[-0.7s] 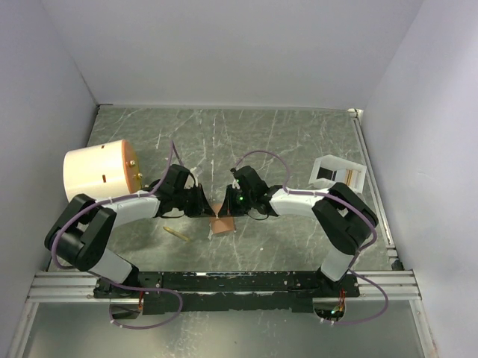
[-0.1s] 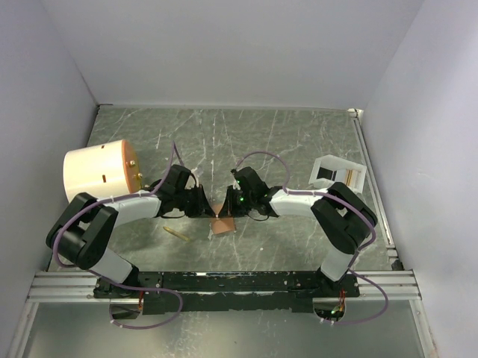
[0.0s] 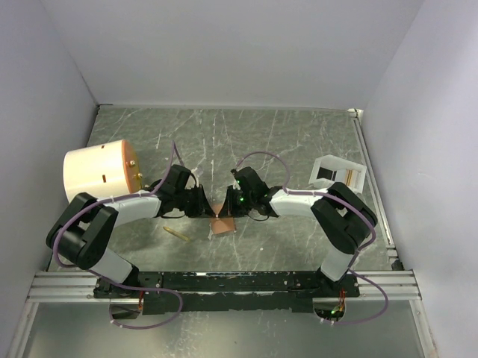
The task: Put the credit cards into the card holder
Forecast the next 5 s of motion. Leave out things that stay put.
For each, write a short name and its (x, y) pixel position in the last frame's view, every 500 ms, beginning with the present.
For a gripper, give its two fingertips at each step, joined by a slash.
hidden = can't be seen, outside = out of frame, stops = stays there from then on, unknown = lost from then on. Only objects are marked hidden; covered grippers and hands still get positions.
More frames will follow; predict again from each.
robot's left gripper: (215, 216)/(215, 216) (215, 213)/(215, 213) (216, 212)/(216, 212) (218, 217)/(219, 217) (216, 218)/(216, 218) (217, 212)/(217, 212) (217, 214)/(217, 214) (217, 216)/(217, 216) (217, 216)/(217, 216) (218, 216)/(218, 216) (211, 204)/(211, 204)

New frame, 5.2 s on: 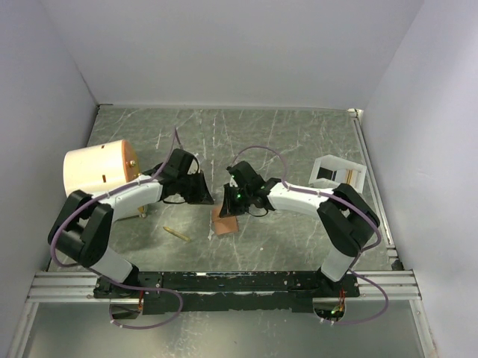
robot's left gripper: (212, 202)/(213, 202) (216, 207)/(216, 207) (215, 209)/(216, 209) (215, 208)/(217, 208) (221, 218)/(221, 218) (222, 220)/(222, 220) (222, 220)/(222, 220) (223, 219)/(223, 219) (215, 207)/(219, 206) (196, 181)/(216, 180) (180, 177)/(200, 180)
robot's right gripper: (221, 215)/(222, 215) (224, 218)/(225, 218) (225, 218)/(226, 218) (226, 219)/(227, 219) (225, 218)/(226, 218) (225, 218)/(226, 218) (226, 217)/(227, 217) (226, 217)/(227, 217) (224, 208)/(230, 207) (223, 190)/(241, 188) (246, 177)/(271, 177)

